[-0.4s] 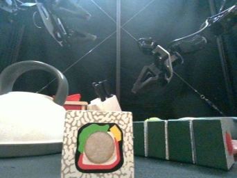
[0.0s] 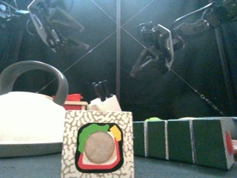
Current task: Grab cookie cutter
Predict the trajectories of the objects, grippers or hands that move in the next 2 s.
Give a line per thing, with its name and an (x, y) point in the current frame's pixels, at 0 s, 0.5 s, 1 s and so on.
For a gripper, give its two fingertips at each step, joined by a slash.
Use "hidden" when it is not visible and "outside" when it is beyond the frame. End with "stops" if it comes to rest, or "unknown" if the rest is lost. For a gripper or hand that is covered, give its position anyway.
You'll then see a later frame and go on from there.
left gripper: (82, 29)/(88, 47) (61, 33)/(67, 49) (60, 35)/(66, 51) (59, 39)/(64, 55) (59, 39)/(64, 56)
right gripper: (131, 74)/(133, 76) (128, 81)/(130, 82) (133, 98)/(138, 99) (128, 109)/(138, 111) (123, 113)/(133, 114)

